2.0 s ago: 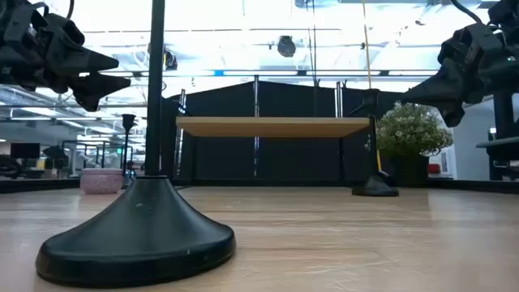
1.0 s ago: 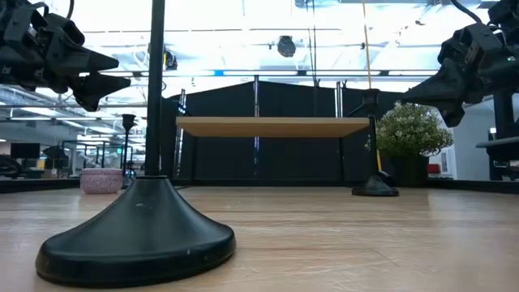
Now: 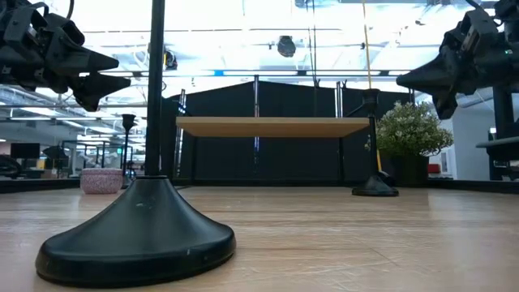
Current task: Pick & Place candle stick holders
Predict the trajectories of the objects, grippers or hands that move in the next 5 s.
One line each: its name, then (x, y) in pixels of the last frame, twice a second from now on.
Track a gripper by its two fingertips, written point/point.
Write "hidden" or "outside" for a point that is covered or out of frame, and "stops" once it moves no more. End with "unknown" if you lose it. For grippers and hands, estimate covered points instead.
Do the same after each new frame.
robot's left gripper: (130, 83)/(118, 67) (132, 83)/(122, 68) (121, 11)/outside (137, 59)/(144, 40) (79, 109)/(96, 111) (92, 119)/(106, 124) (90, 128)/(105, 135) (83, 145)/(108, 154) (99, 149)/(126, 155) (102, 144)/(129, 152) (87, 159)/(118, 168)

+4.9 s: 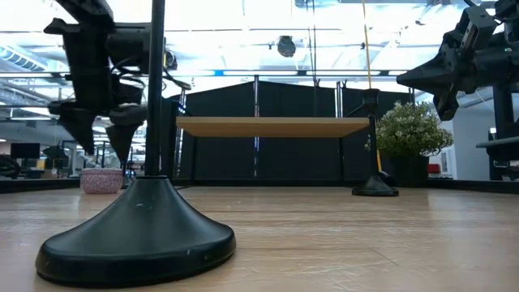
pink glass candle holder: (101, 181) (99, 181) (99, 181) (100, 181) (103, 181) (105, 181) (109, 181) (109, 181) (99, 178) (137, 109) (198, 19)
robot's left gripper: (93, 155)/(123, 163) (85, 167)/(118, 173) (84, 168)/(115, 176) (86, 177)/(116, 184) (89, 182)/(119, 189) (96, 187)/(126, 193) (99, 195)/(122, 199) (96, 196)/(119, 200) (99, 191)/(121, 192) (147, 130)/(166, 117) (203, 39)/(220, 21)

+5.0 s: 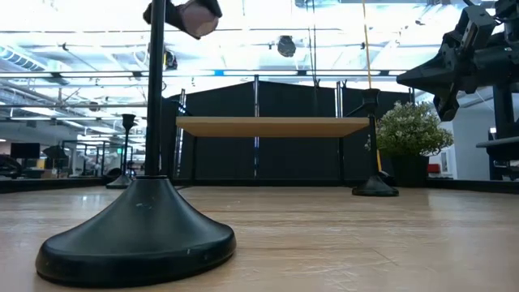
pink glass candle holder: (198, 19) (234, 51) (224, 78) (214, 106) (211, 114) stops
robot's left gripper: (203, 39)/(220, 21) (232, 64)/(249, 59) (210, 99)/(226, 97) (210, 117)/(226, 116) (208, 123)/(224, 123) (207, 123)/(225, 123) (207, 93)/(225, 89) (173, 60)/(191, 45) (106, 37)/(119, 17) outside outside

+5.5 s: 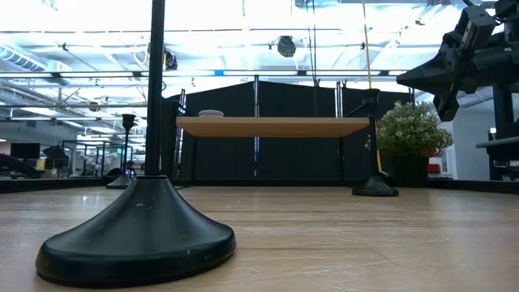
white patterned candle holder: hidden hidden hidden hidden hidden hidden hidden hidden hidden (196, 47) (205, 72)
robot's left gripper: outside outside outside outside outside outside outside outside (77, 87)/(116, 58) (202, 64)/(224, 49) (200, 88)/(219, 83)

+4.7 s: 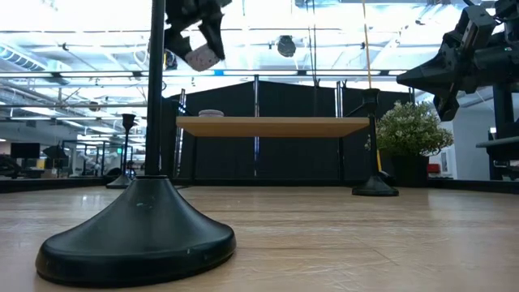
white patterned candle holder: (203, 57) (206, 83) (205, 97) (204, 102) (204, 107) stops
robot's left gripper: (203, 70)/(222, 60) (203, 92)/(222, 89) (201, 104)/(217, 105) (196, 114)/(212, 116) (196, 117)/(213, 119) (195, 117)/(212, 119) (196, 117)/(212, 119) (196, 117)/(212, 119) (193, 111)/(213, 113) (189, 58)/(212, 48) (196, 34)/(215, 19)

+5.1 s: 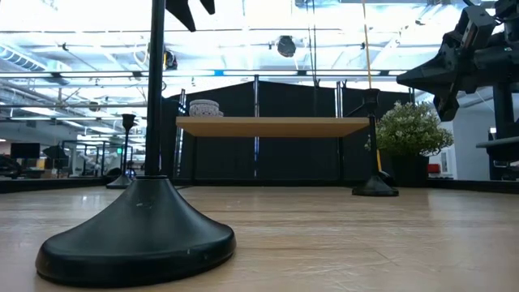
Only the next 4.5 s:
robot's left gripper: (195, 33)/(213, 17) (194, 26)/(211, 1) (189, 29)/outside (158, 48)/outside (136, 69)/(123, 23) (126, 68)/(109, 21) (128, 70)/(113, 26) stops
robot's right gripper: (397, 83)/(397, 83) (397, 83)/(397, 83) (401, 80)/(401, 80) (403, 78)/(403, 78) (402, 56)/(402, 56) (421, 11)/(421, 11) outside outside outside outside

